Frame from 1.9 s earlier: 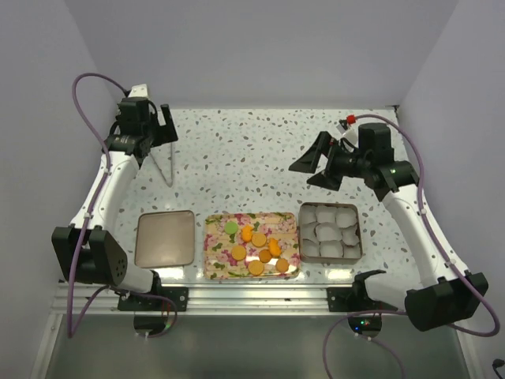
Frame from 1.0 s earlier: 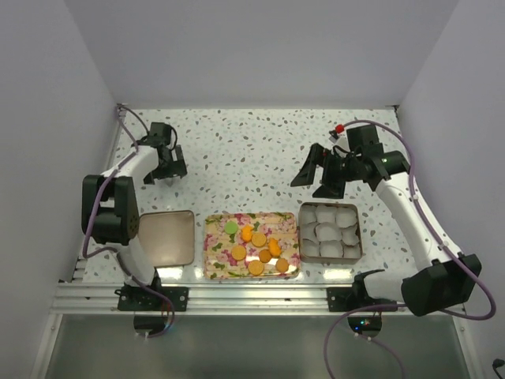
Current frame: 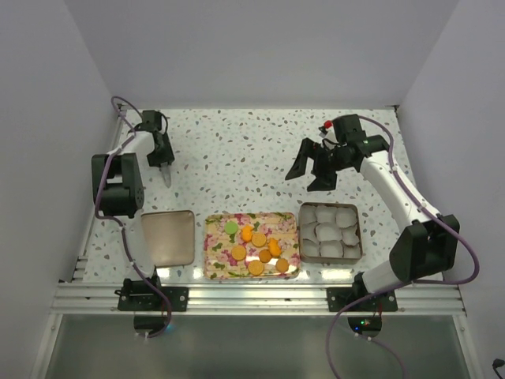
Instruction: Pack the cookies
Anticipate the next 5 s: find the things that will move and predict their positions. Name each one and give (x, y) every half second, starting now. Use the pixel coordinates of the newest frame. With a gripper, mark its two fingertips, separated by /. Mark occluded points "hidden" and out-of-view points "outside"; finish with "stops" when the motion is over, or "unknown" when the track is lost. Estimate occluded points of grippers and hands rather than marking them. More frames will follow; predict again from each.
metal tongs: (165, 161) (189, 131) (200, 145) (206, 199) (200, 228) (201, 241) (206, 245) (208, 245) (223, 213) (262, 206) (294, 208)
green round cookie: (231, 227) (231, 227) (231, 227) (231, 227) (231, 227) (231, 227) (231, 227) (227, 225) (243, 191) (284, 188) (317, 194)
robot's left gripper: (160, 165)/(170, 163) (175, 139)/(192, 137) (188, 142)/(202, 142) (198, 206)/(211, 207) (188, 239)/(201, 241) (187, 249)/(201, 251) (193, 252)/(208, 256) (198, 250)/(208, 253) (211, 219)/(221, 222) (243, 212)/(252, 217) (287, 212)/(296, 218)
robot's right gripper: (287, 179)/(308, 189) (284, 163)/(303, 175) (288, 163)/(306, 175) (296, 185)/(314, 195) (302, 205)/(320, 215) (304, 209)/(323, 219) (306, 212)/(325, 223) (308, 215)/(328, 225) (311, 214)/(331, 225) (325, 203)/(348, 215) (335, 197)/(359, 211)

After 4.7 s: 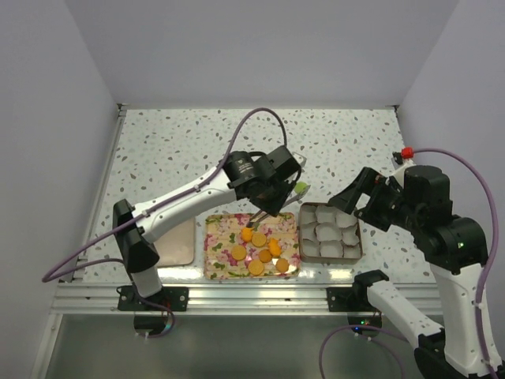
metal tongs: (279, 205) (301, 210) (319, 216) (320, 220) (323, 220) (291, 200) (231, 230) (225, 235) (229, 235) (231, 231) (233, 225)
green round cookie: (301, 188) (325, 197) (344, 207) (343, 215) (341, 219) stops
robot's left gripper: (268, 207)/(277, 213) (295, 215)/(304, 221) (308, 220)/(316, 227) (308, 224)/(318, 233) (307, 217)/(321, 228) (277, 194)/(291, 204) (216, 230)/(231, 237) (212, 237)/(226, 242) (219, 237)/(233, 241) (221, 240)/(230, 243) (226, 229)/(235, 232)
robot's right gripper: (331, 200)/(355, 212) (339, 189)/(361, 202) (347, 175)/(365, 185) (346, 175)/(365, 185) (346, 176)/(364, 187) (344, 178)/(361, 188) (336, 179)/(352, 188) (331, 180)/(346, 190) (331, 183)/(346, 193) (330, 187)/(345, 198) (332, 189)/(347, 199)

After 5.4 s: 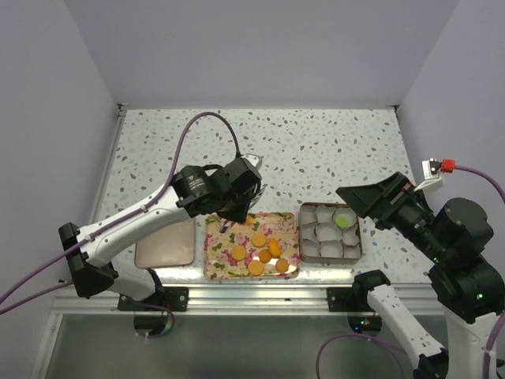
metal tongs: (243, 206) (243, 210) (228, 229) (230, 233) (234, 231) (255, 207) (285, 205) (302, 213) (311, 218) (312, 216) (309, 211)
orange fish-shaped cookie: (246, 219) (246, 219) (247, 218) (249, 216) (251, 211) (274, 192) (303, 194) (319, 205) (328, 210) stops
robot's left gripper: (238, 214)/(245, 216) (230, 217)/(243, 222) (210, 235)/(226, 242) (218, 237)/(231, 242) (225, 235)/(235, 239) (246, 207)/(255, 211) (286, 212)/(294, 217) (297, 220)/(306, 226) (302, 220)/(310, 225) (301, 219)/(314, 227) (296, 213)/(310, 220)
robot's right gripper: (340, 188)/(355, 197) (344, 186)/(360, 195) (341, 187)/(358, 197) (341, 187)/(357, 197) (338, 186)/(355, 196) (345, 176)/(364, 186) (348, 178)/(368, 187) stops

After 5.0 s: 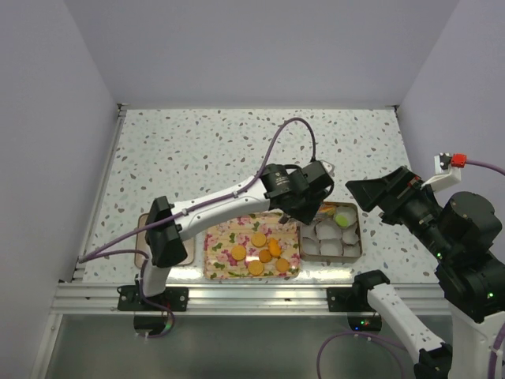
metal tongs: (309, 210) (262, 210) (241, 230) (239, 243) (245, 244) (266, 223) (291, 217) (296, 215) (287, 212) (264, 223) (248, 242)
orange round cookie: (259, 239) (259, 239) (259, 239) (259, 239) (264, 232) (287, 206) (309, 208) (310, 212) hidden (305, 213) (305, 213)
robot's left gripper: (294, 211)/(308, 218) (246, 206)/(261, 213) (224, 237)/(237, 244) (225, 245)/(239, 253) (229, 250)/(238, 255) (254, 224)/(263, 229) (283, 218)/(292, 224) (281, 218)/(294, 227) (278, 211)/(292, 219) (242, 221)/(254, 229) (237, 246)/(248, 253)
robot's right gripper: (349, 181)/(371, 190) (349, 185)/(370, 194) (347, 190)/(368, 199) (348, 196)/(368, 205) (351, 204)/(370, 213) (351, 203)/(370, 212) (357, 201)/(377, 209) (358, 200)/(379, 209) (358, 200)/(379, 209) (352, 201)/(373, 211) (348, 204)/(367, 214)

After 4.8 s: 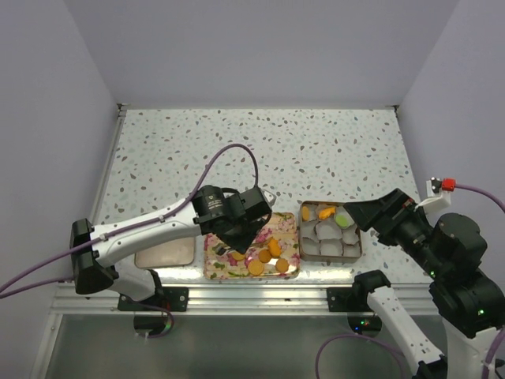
metal tongs: (247, 239) (251, 247) (255, 252) (259, 251) (258, 248) (259, 232) (289, 205) (319, 211) (335, 221) (334, 229) (330, 229)
orange fish-shaped cookie: (274, 247) (276, 246) (279, 244) (279, 244) (276, 243) (271, 232) (303, 204) (336, 210) (352, 220) (352, 225) (350, 232)
robot's left gripper: (235, 242)/(245, 250) (239, 248)/(251, 256) (241, 251)/(254, 260) (248, 246)/(260, 257) (248, 246)/(257, 255) (247, 240)/(255, 247) (281, 203)/(290, 209) (312, 214)/(320, 220) (331, 218)/(338, 224) (320, 231)/(326, 236) (315, 227)/(324, 234)

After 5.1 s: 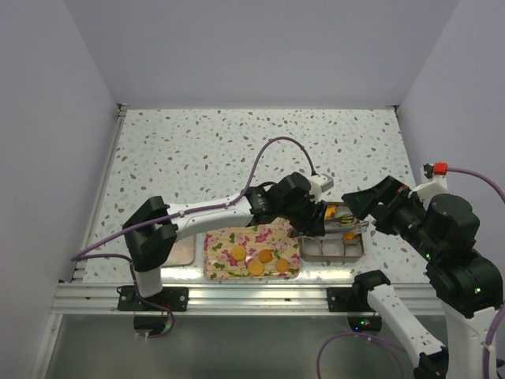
metal tongs: (330, 228) (327, 222) (282, 211) (230, 233) (211, 254) (213, 258) (220, 256) (227, 254) (280, 234) (314, 232) (316, 235)
orange round cookie: (238, 253) (238, 253) (238, 253) (238, 253) (238, 253) (241, 249) (244, 245) (247, 240) (303, 220) (338, 221) (340, 224)
robot's left gripper: (315, 226)/(324, 233) (314, 218)/(325, 225) (265, 211)/(278, 219) (215, 230)/(229, 238) (192, 257)/(207, 264) (197, 261)/(211, 270) (204, 266)/(215, 274) (213, 258)/(223, 264) (276, 231)/(285, 238) (304, 232)/(312, 240) (305, 232)/(315, 241)
robot's right gripper: (345, 194)/(368, 205) (342, 194)/(365, 205) (342, 191)/(363, 204) (345, 193)/(364, 205) (346, 199)/(364, 211) (347, 203)/(364, 216) (347, 207)/(365, 221) (348, 209)/(366, 223) (351, 204)/(370, 217) (356, 204)/(376, 215) (355, 205)/(377, 215)

